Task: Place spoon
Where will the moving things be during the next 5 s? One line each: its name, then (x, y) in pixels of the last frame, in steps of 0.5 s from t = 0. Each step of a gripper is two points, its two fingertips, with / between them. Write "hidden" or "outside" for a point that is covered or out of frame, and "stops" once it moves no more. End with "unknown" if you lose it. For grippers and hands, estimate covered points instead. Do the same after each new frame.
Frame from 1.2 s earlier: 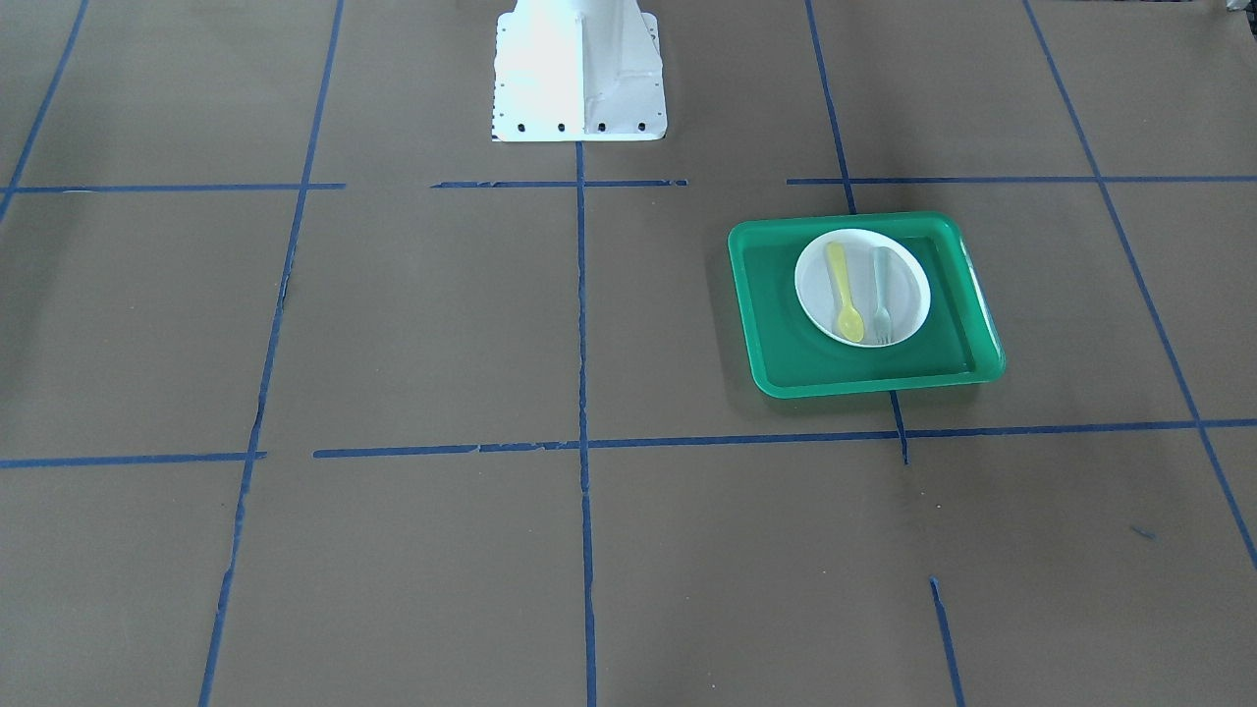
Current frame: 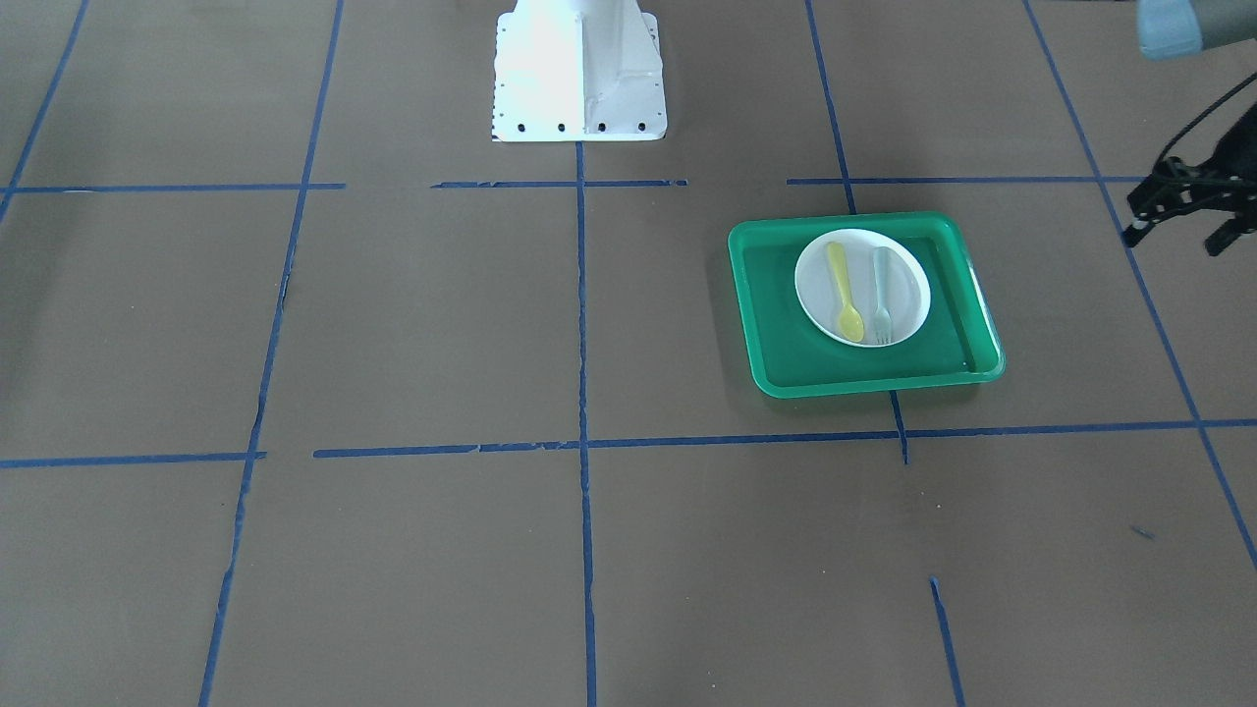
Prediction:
yellow plastic spoon: (845, 295) (845, 295) (845, 295) (845, 295) (847, 295) (854, 295) (850, 296) (816, 304) (782, 312) (764, 316) (764, 316)
robot's left gripper: (1210, 249)/(1134, 241) (1004, 262)/(940, 261) (899, 268)/(843, 270) (869, 285)/(830, 287) (864, 290)/(827, 292) (853, 292)/(838, 292) (856, 281)/(845, 282) (810, 295)/(800, 296) (803, 299)/(773, 302) (837, 294)/(774, 301) (1029, 318)/(953, 317)

